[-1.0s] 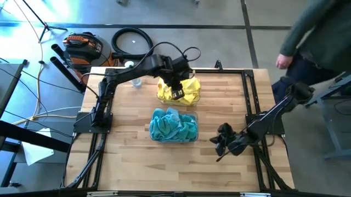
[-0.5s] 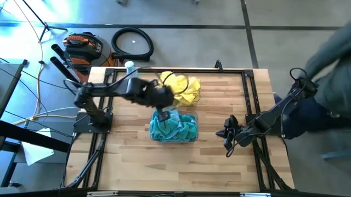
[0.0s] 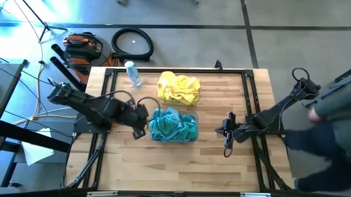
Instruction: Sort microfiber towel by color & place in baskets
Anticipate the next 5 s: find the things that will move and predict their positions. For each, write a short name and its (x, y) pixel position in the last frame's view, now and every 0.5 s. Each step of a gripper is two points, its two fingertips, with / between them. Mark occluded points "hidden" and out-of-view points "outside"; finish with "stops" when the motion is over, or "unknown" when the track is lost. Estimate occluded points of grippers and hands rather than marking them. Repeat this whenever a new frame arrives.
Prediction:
robot's right gripper: (215, 131)/(215, 131) (208, 126)/(208, 126) (207, 117)/(207, 117) (207, 116)/(207, 116) (208, 116)/(208, 116) (208, 116)/(208, 116) (208, 116)/(208, 116) (208, 116)/(208, 116) (208, 111)/(208, 111) (215, 107)/(215, 107) (218, 108)/(218, 108)

